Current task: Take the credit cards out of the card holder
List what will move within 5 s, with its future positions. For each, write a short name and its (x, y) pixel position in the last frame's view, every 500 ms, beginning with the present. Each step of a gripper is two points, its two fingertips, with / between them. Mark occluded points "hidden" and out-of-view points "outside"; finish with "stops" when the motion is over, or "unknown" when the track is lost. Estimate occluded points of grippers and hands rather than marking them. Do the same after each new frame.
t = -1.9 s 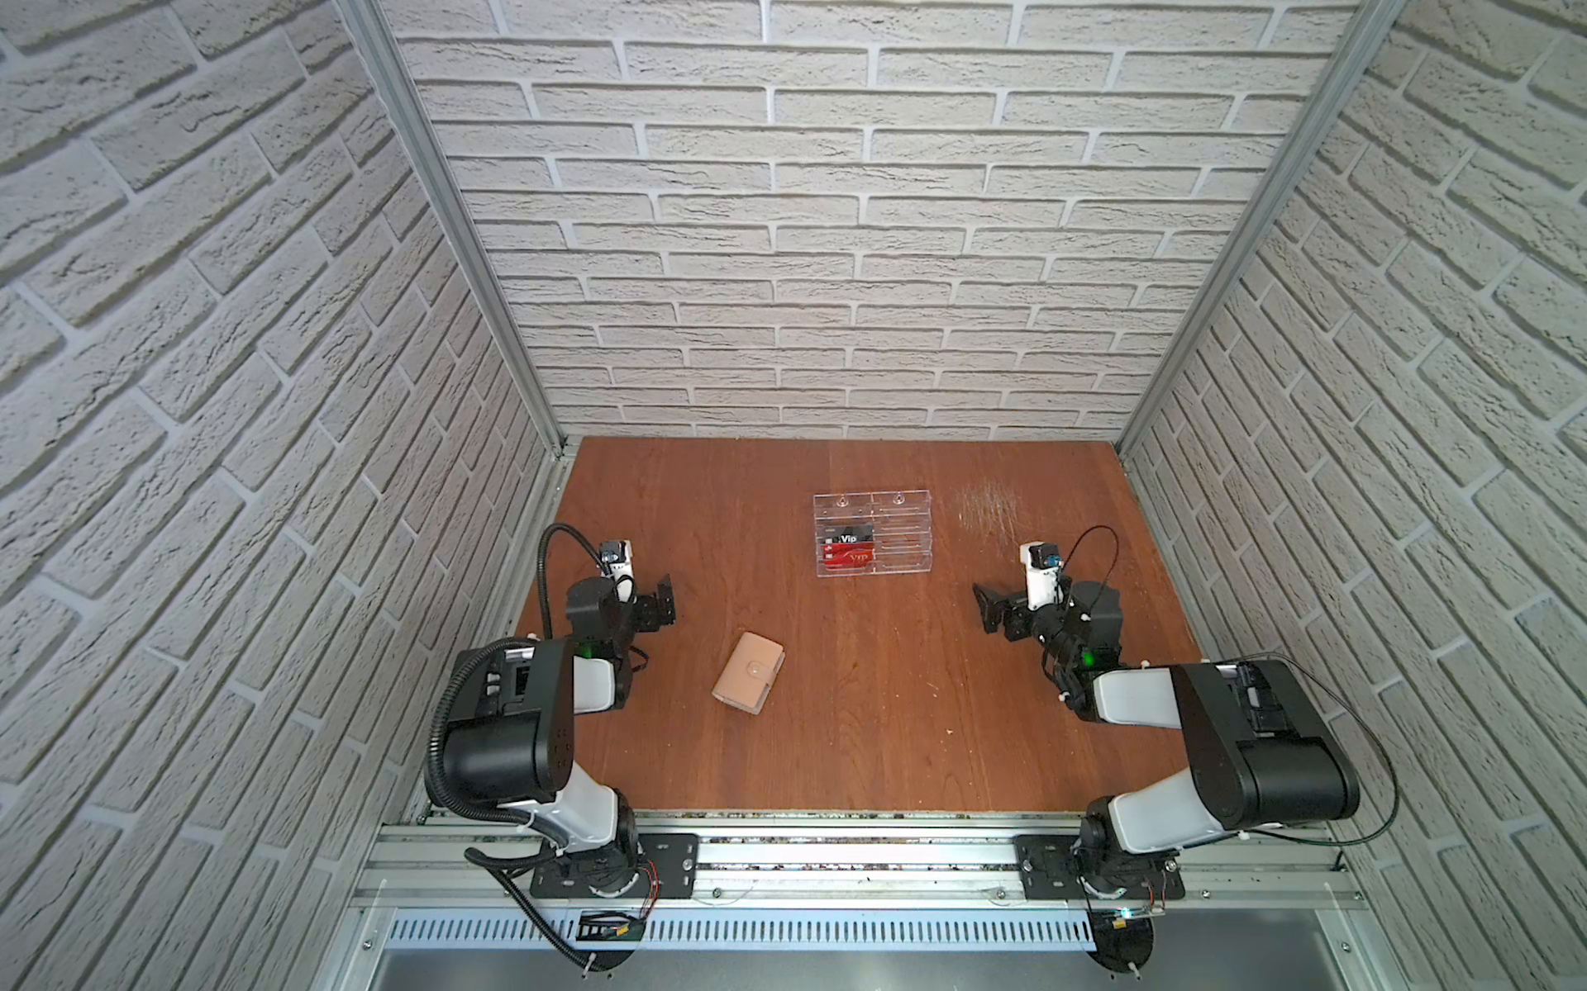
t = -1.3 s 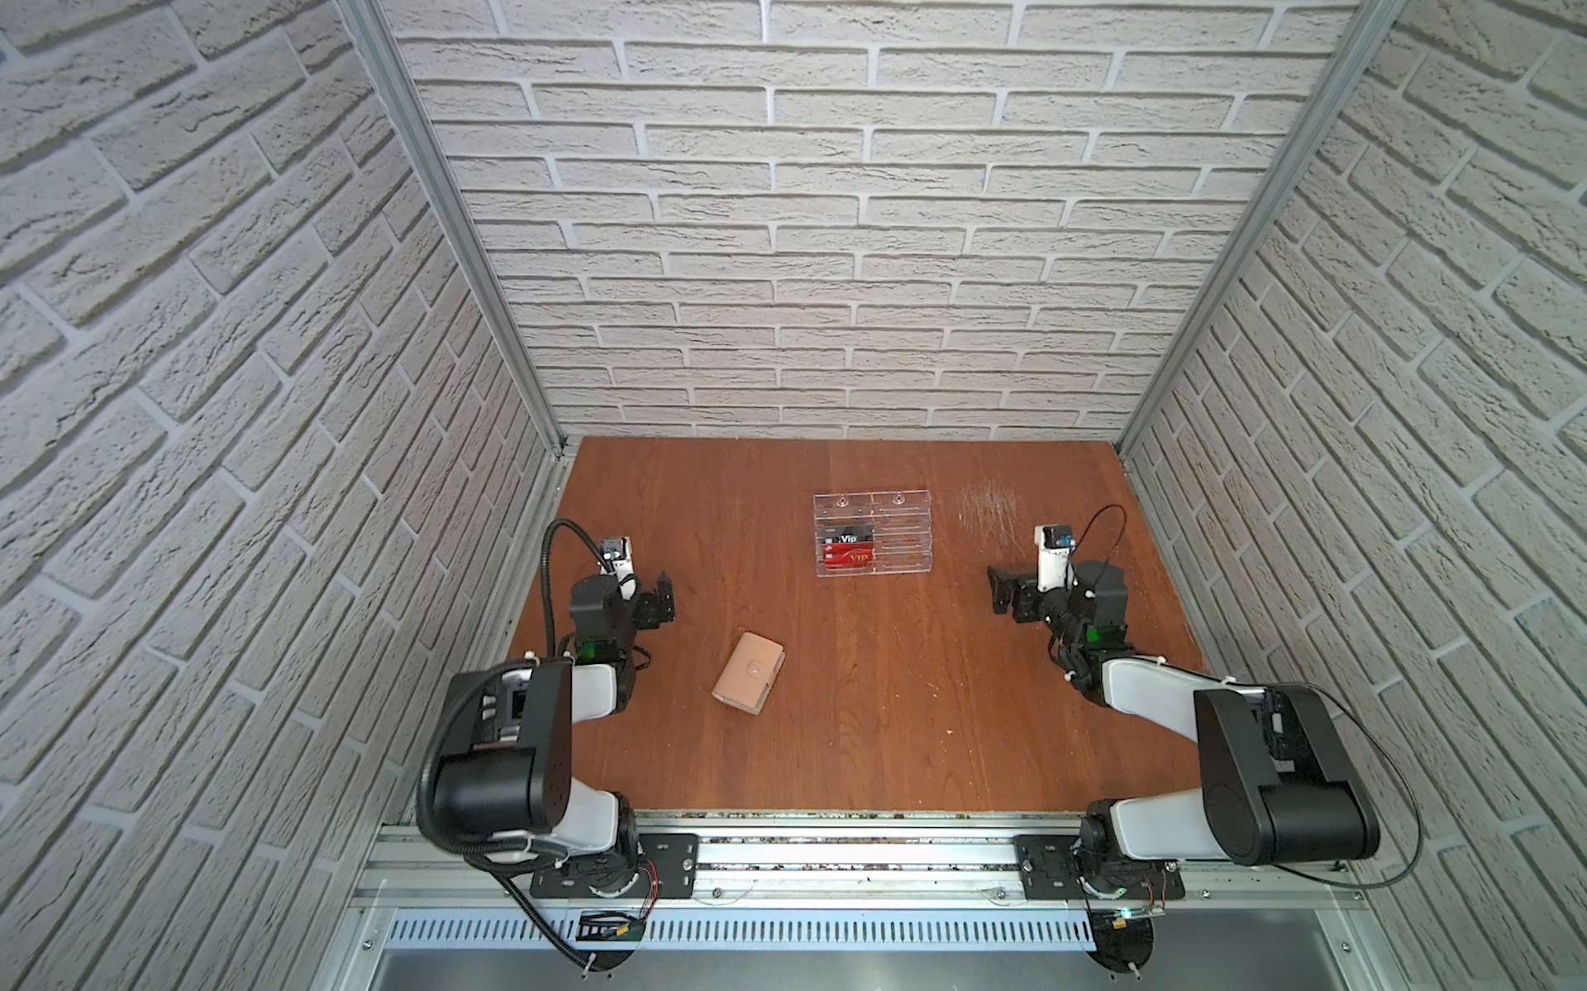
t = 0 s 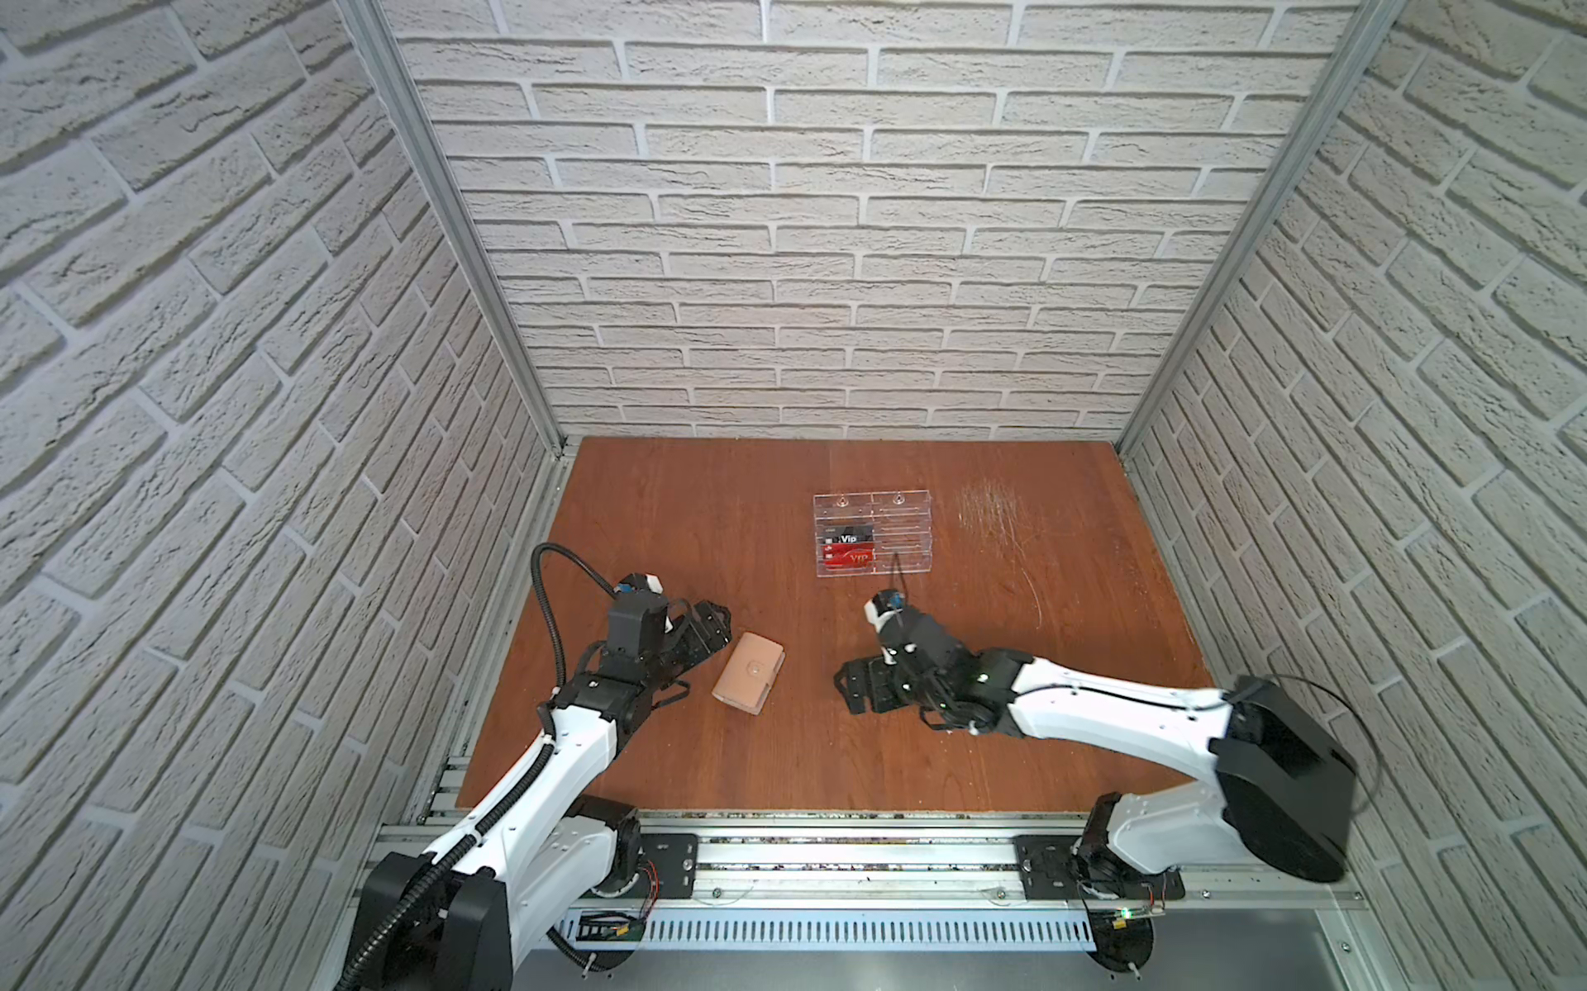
tan leather card holder: (749, 671) (749, 671) (749, 671) (773, 659) (797, 647) (821, 634) stops
robot's left gripper: (683, 645)/(727, 613) (706, 677)/(743, 642) (713, 674)/(746, 638) (719, 675)/(752, 637) (729, 652)/(769, 619) (747, 648)/(793, 625) (769, 635)/(812, 614) (776, 638)/(817, 617) (770, 645)/(807, 621) (773, 643)/(805, 619) (790, 636)/(812, 619)
robot's right gripper: (834, 680)/(887, 667) (757, 679)/(802, 671) (754, 670)/(784, 669) (767, 644)/(772, 645) (822, 628)/(826, 628) (842, 629)/(857, 630) (845, 621)/(874, 625) (823, 622)/(849, 628) (818, 613)/(828, 617) stops

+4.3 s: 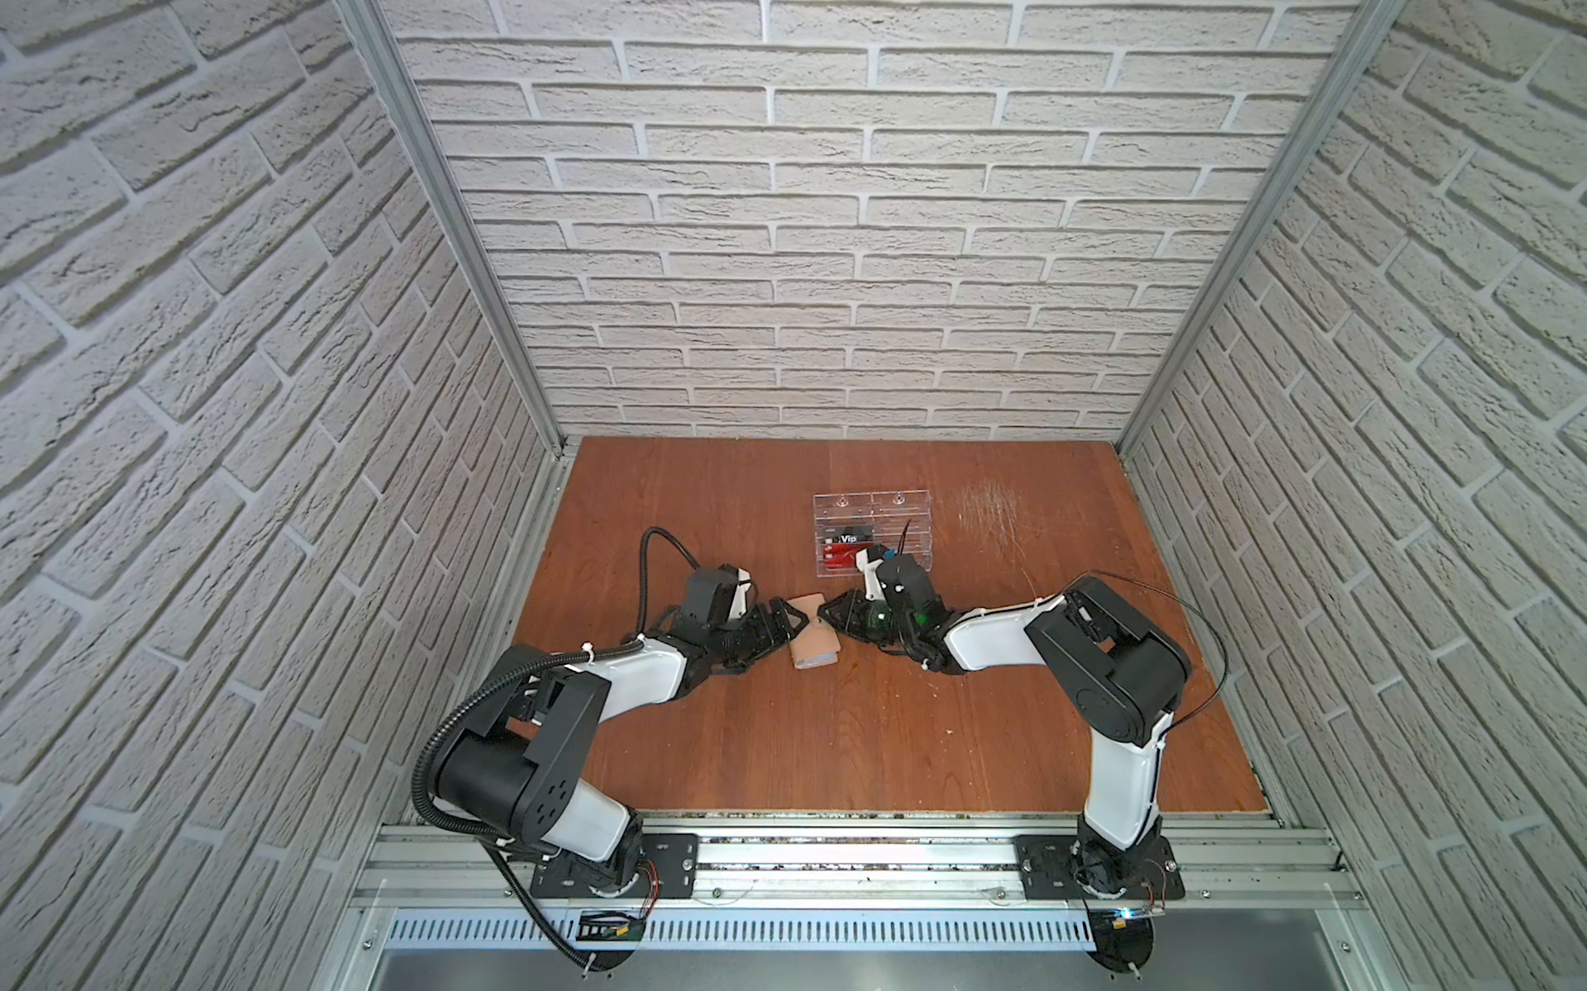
robot's left gripper: (771, 643)/(806, 619) (781, 639)/(808, 619) (792, 635)/(811, 621) (796, 631)/(807, 622) (798, 627)/(807, 619) (790, 616)/(801, 610) (792, 608)/(804, 605) (802, 612)/(813, 609) stops
robot's right gripper: (818, 613)/(826, 616) (820, 615)/(825, 617) (822, 615)/(826, 617) (823, 614)/(827, 617) (822, 613)/(830, 618) (837, 611)/(863, 620) (843, 606)/(875, 612) (831, 616)/(861, 621) (822, 621)/(848, 625) (818, 614)/(838, 618) (820, 618)/(831, 620)

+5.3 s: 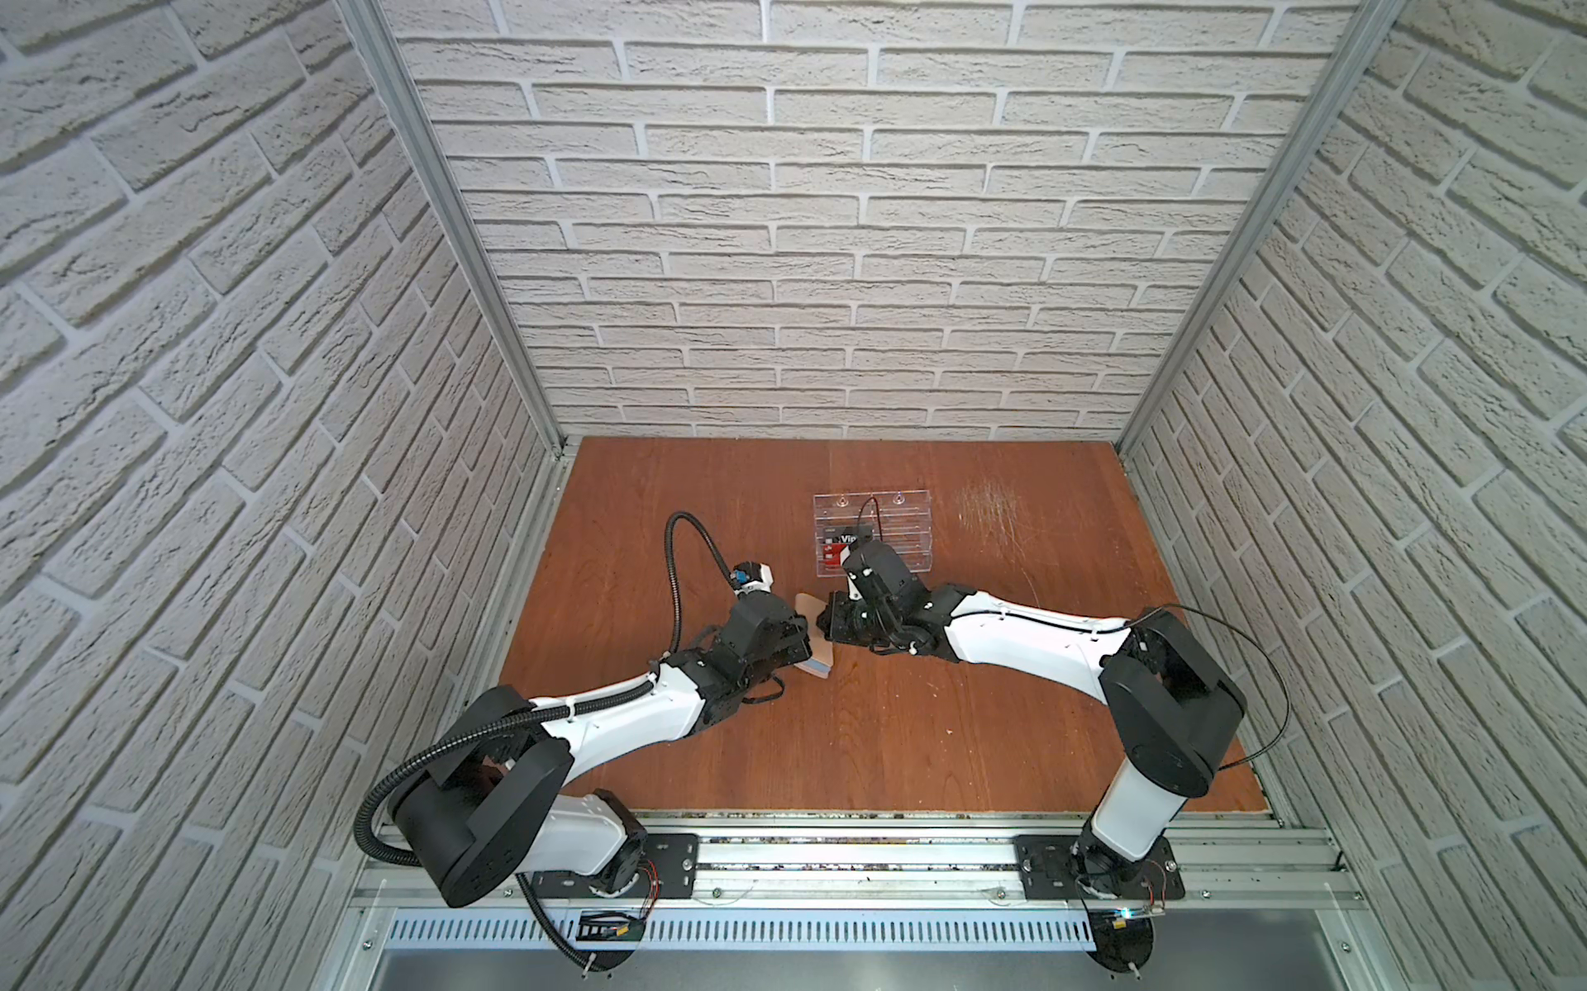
robot's left gripper: (796, 621)/(803, 619) (795, 622)/(801, 620) (793, 624)/(798, 622) (790, 628)/(794, 626) (788, 629)/(792, 628) (786, 631)/(790, 629) (786, 631)/(789, 629) (789, 627)/(792, 626) (810, 617)/(813, 616) (788, 635)/(816, 623) (762, 623)/(807, 601)
robot's right gripper: (820, 621)/(827, 622) (826, 627)/(828, 627) (837, 642)/(839, 642) (824, 642)/(840, 644) (809, 637)/(824, 640) (813, 638)/(815, 638) (833, 651)/(835, 652) (852, 651)/(854, 651) (874, 640)/(876, 640) (867, 631)/(876, 632) (845, 621)/(869, 623)

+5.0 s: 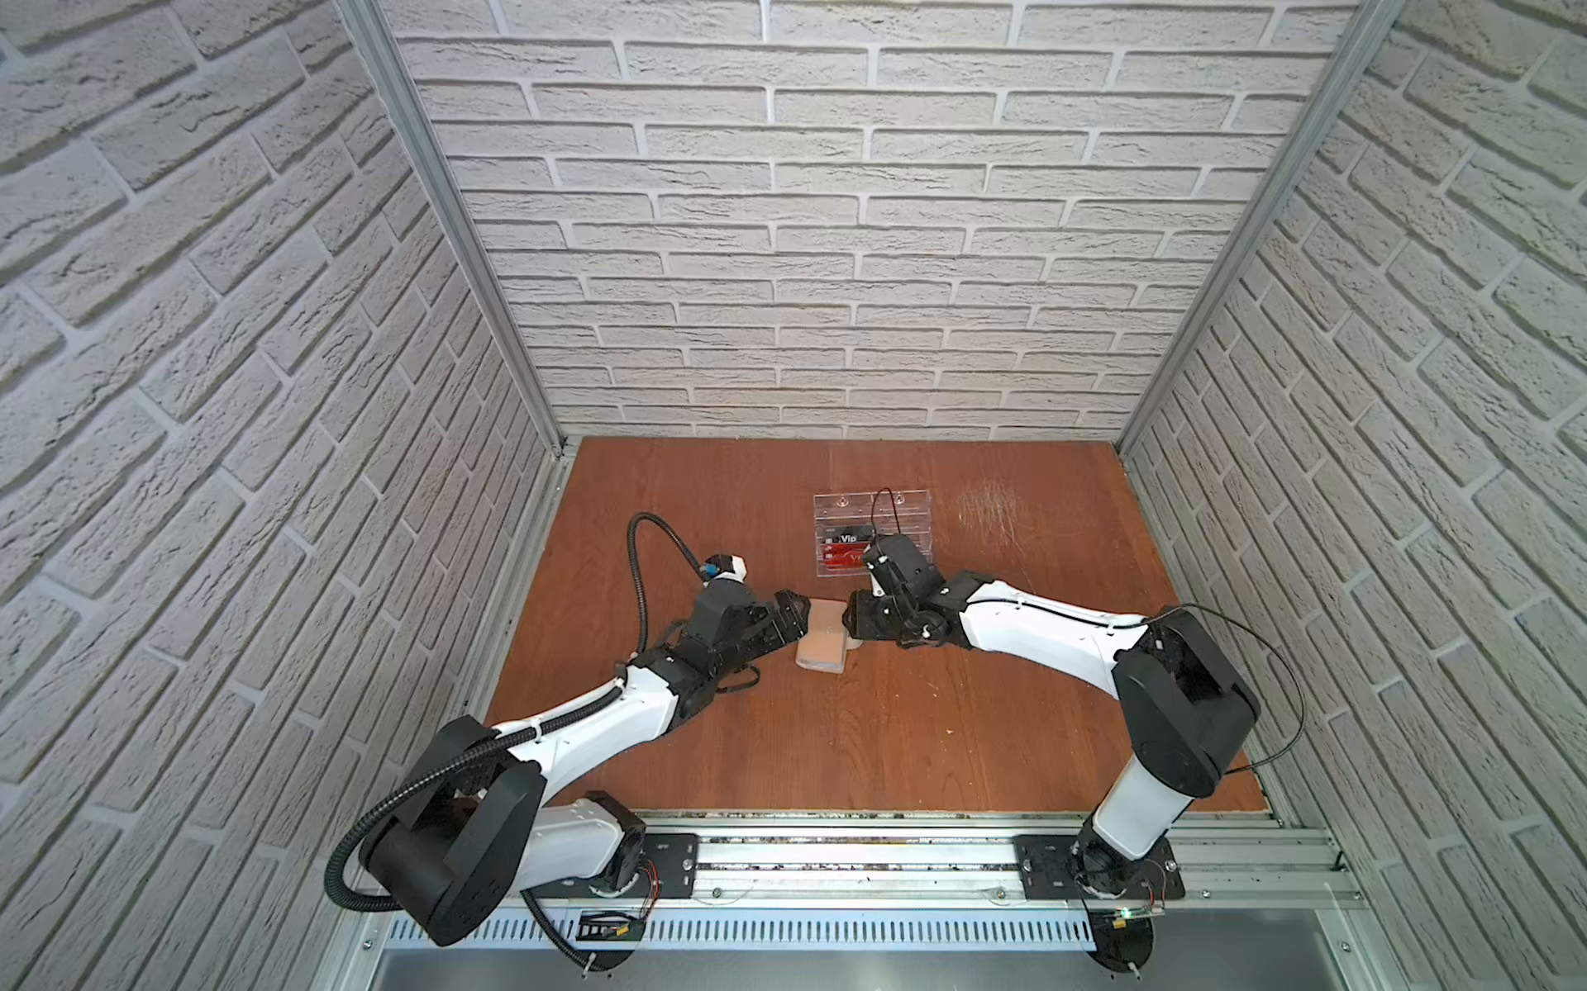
robot's left gripper: (761, 624)/(807, 602) (771, 635)/(816, 615) (774, 639)/(819, 618) (778, 642)/(821, 620) (784, 646)/(809, 607) (789, 637)/(809, 598) (778, 627)/(789, 583) (778, 629)/(778, 578) (743, 628)/(736, 576) (741, 635)/(735, 583) (746, 620)/(739, 568)
robot's right gripper: (844, 620)/(868, 621) (839, 633)/(873, 635) (843, 639)/(883, 640) (849, 646)/(892, 648) (838, 635)/(881, 637) (838, 636)/(880, 638) (825, 623)/(868, 625) (810, 618)/(852, 619) (783, 610)/(826, 609) stops

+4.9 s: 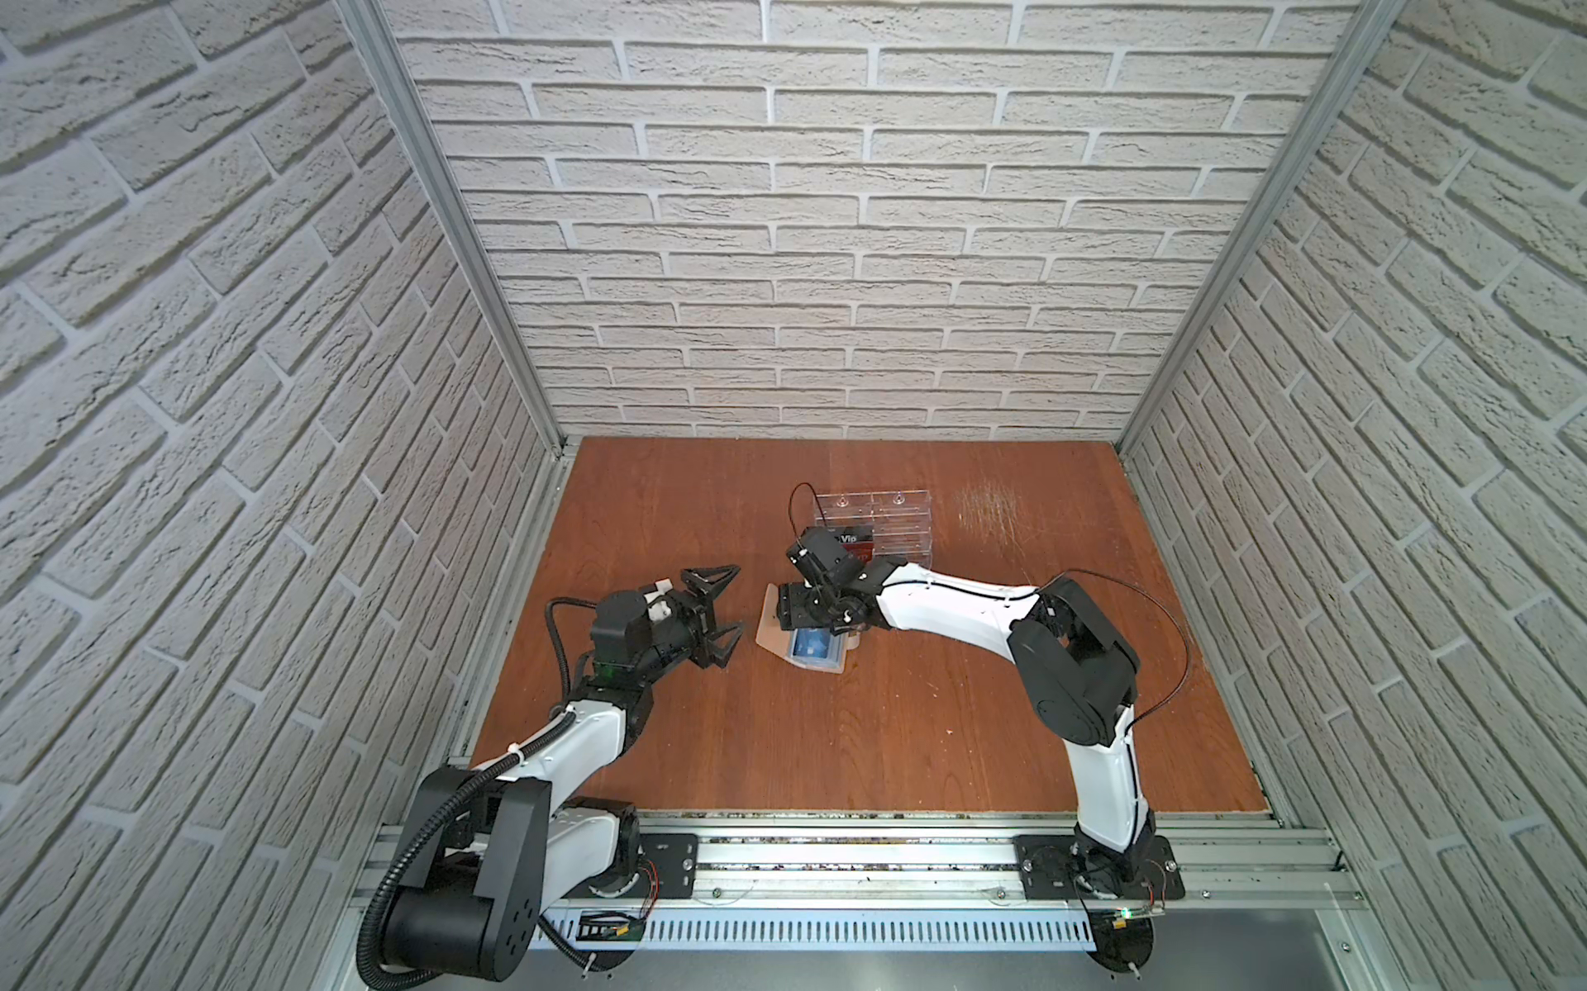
robot's left gripper: (744, 621)/(737, 569) (755, 614)/(751, 561) (758, 624)/(756, 571) (761, 635)/(760, 583) (765, 637)/(768, 586) (768, 606)/(785, 562) (765, 618)/(786, 575) (755, 612)/(774, 568) stops
robot's right gripper: (778, 612)/(817, 610) (770, 614)/(806, 613) (765, 618)/(800, 617) (783, 629)/(818, 628) (817, 645)/(853, 643) (839, 665)/(875, 665) (812, 631)/(841, 626) (818, 624)/(856, 620) (804, 627)/(842, 629) (792, 614)/(818, 613) (792, 613)/(832, 608)

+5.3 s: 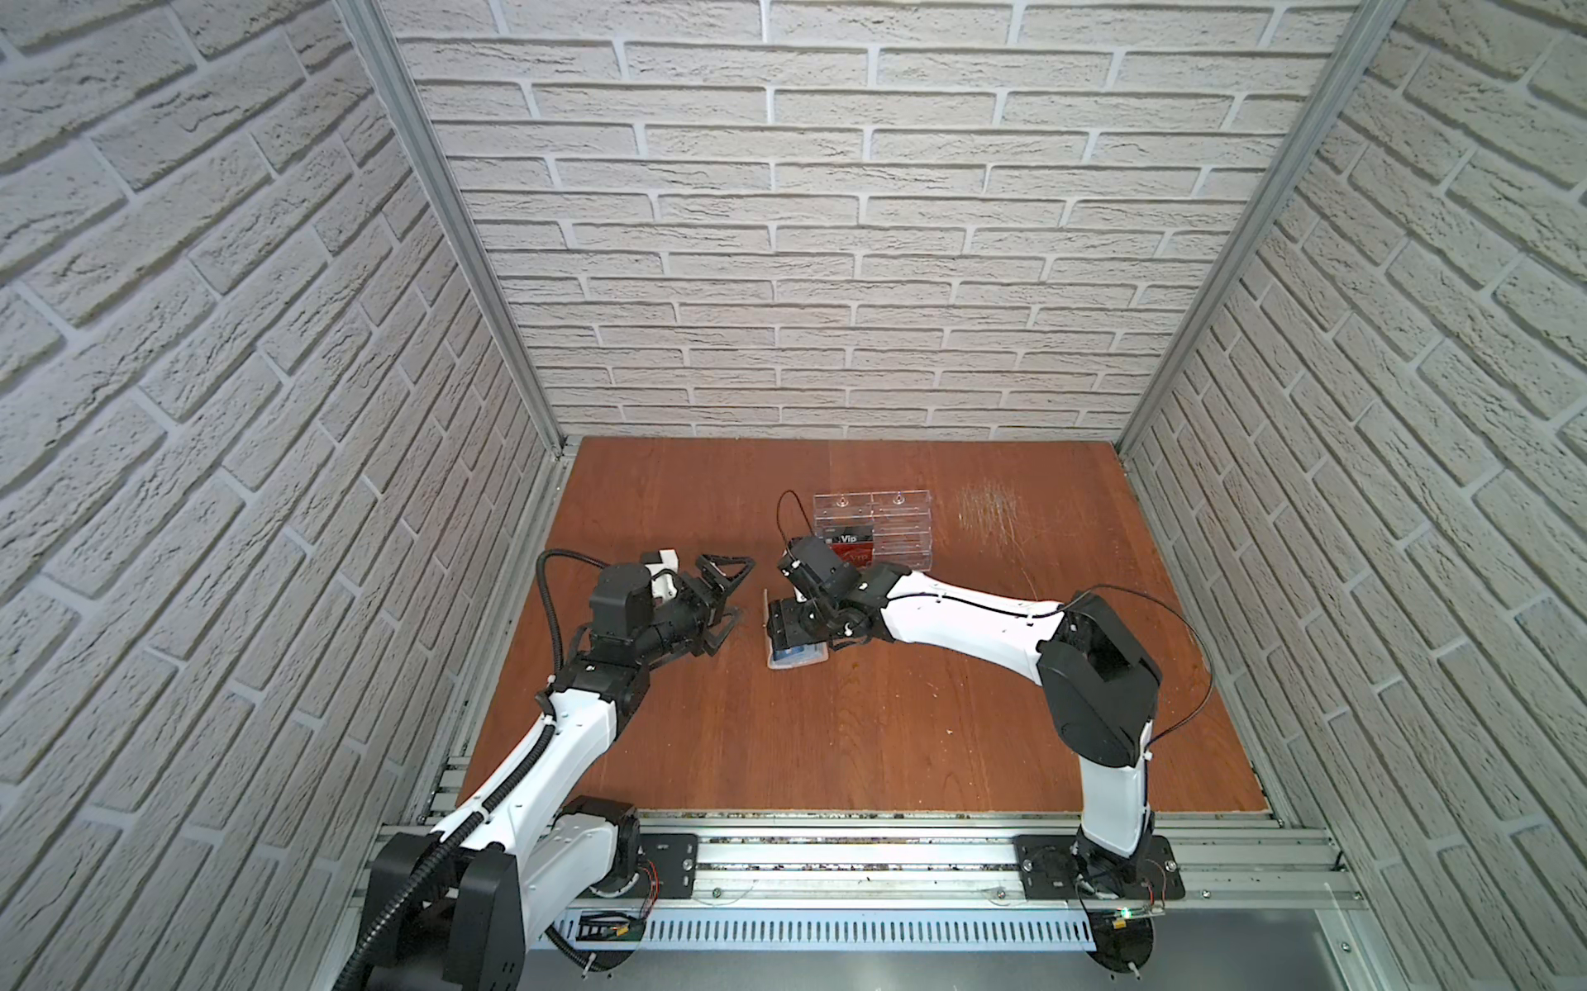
robot's left gripper: (739, 608)/(751, 562) (741, 610)/(751, 562) (747, 610)/(758, 562) (777, 593)/(791, 546) (758, 621)/(776, 573) (774, 604)/(794, 559) (782, 608)/(806, 562) (773, 610)/(799, 564) (773, 602)/(802, 557) (803, 596)/(836, 553) (781, 603)/(816, 560)
robot's right gripper: (771, 628)/(810, 622) (757, 636)/(794, 631) (772, 640)/(813, 635) (792, 639)/(832, 636) (806, 644)/(844, 643) (803, 641)/(841, 640) (813, 646)/(850, 646) stops

